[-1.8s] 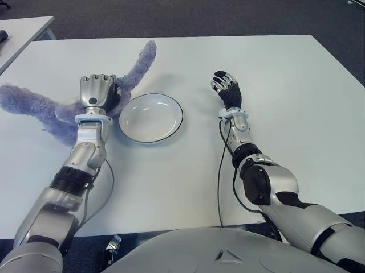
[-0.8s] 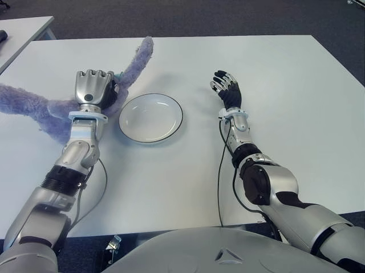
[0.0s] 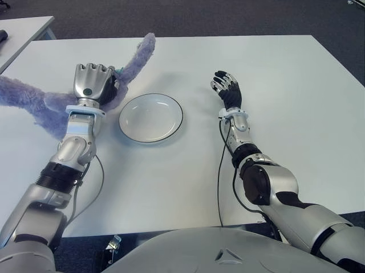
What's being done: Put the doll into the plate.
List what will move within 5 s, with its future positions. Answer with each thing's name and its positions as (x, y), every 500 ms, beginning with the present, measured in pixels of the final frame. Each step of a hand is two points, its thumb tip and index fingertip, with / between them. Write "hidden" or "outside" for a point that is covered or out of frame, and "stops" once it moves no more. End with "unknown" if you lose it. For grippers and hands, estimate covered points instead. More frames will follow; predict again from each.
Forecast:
purple plush rabbit: (76, 94) (75, 80) (80, 72) (86, 65) (98, 61) (112, 62) (125, 64) (136, 67) (146, 71) (156, 83) (157, 88)
left robot hand: (117, 81)/(111, 69) (119, 68)/(113, 55) (126, 62)/(121, 48) (134, 57)/(130, 43) (145, 55)/(143, 41) (158, 57)/(156, 43) (170, 60)/(168, 46) (178, 62)/(177, 47) (186, 64)/(183, 49) (188, 71)/(183, 58) (187, 75)/(182, 62)

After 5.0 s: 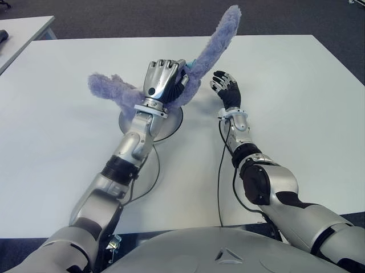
purple plush rabbit: (157, 89) (157, 92) (157, 93) (155, 96) (156, 101) (156, 102) (157, 102) (157, 101) stops
left robot hand: (186, 76)/(182, 63) (186, 78)/(181, 65) (184, 80)/(179, 66) (185, 85)/(179, 69) (195, 98)/(177, 67) (198, 101)/(176, 61) (200, 102)/(176, 61) (199, 103)/(175, 62) (197, 102)/(175, 63) (195, 103)/(174, 63) (195, 106)/(174, 65)

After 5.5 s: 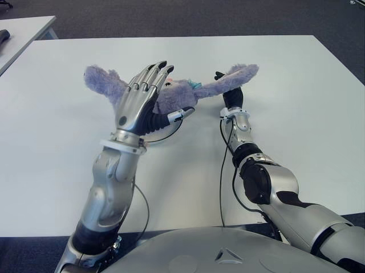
left robot hand: (194, 109)/(173, 67) (183, 117)/(165, 75) (173, 126)/(156, 82) (131, 131)/(86, 73) (79, 146)/(23, 83) (69, 137)/(25, 85) (69, 121)/(37, 83) (85, 93)/(67, 75) (95, 86)/(84, 78) (102, 85)/(95, 82) (107, 82)/(101, 81)

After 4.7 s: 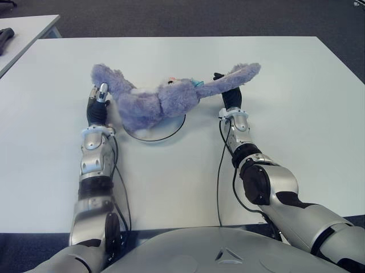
purple plush rabbit: (161, 98) (162, 97) (163, 97) (165, 97) (168, 97) (170, 97) (171, 97) (171, 97) (171, 97) (172, 97) (178, 98)
white plate with dark rim: (154, 117) (154, 116) (155, 116) (157, 115) (159, 113) (160, 113) (161, 113) (161, 113) (161, 113) (163, 113) (166, 113)
left robot hand: (106, 84)/(99, 83) (108, 80)/(102, 80) (110, 78)/(105, 76) (113, 77)/(106, 71) (116, 76)/(107, 67) (116, 75)/(108, 64) (112, 75)/(107, 65) (110, 75)/(107, 66) (112, 76)/(110, 71) (120, 78)/(119, 76) (133, 79)/(129, 76)

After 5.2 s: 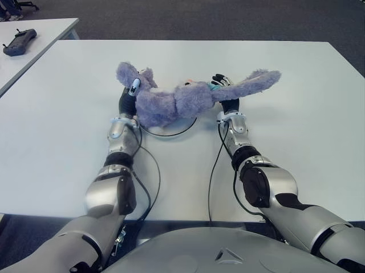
purple plush rabbit: (180, 99) (189, 101) (195, 102) (196, 102) (196, 102) (196, 102) (195, 102) (192, 102) (188, 101) stops
white plate with dark rim: (167, 113) (175, 114) (181, 114) (182, 114) (182, 114) (182, 114) (181, 114) (178, 114) (174, 113) stops
left robot hand: (138, 79)/(132, 76) (148, 80)/(142, 76) (154, 78)/(148, 76) (155, 78)/(149, 76) (156, 78)/(149, 76) (155, 78)/(149, 76) (153, 78)/(147, 75) (150, 78)/(141, 73) (146, 79)/(132, 70) (145, 80)/(128, 69) (145, 80)/(127, 69)

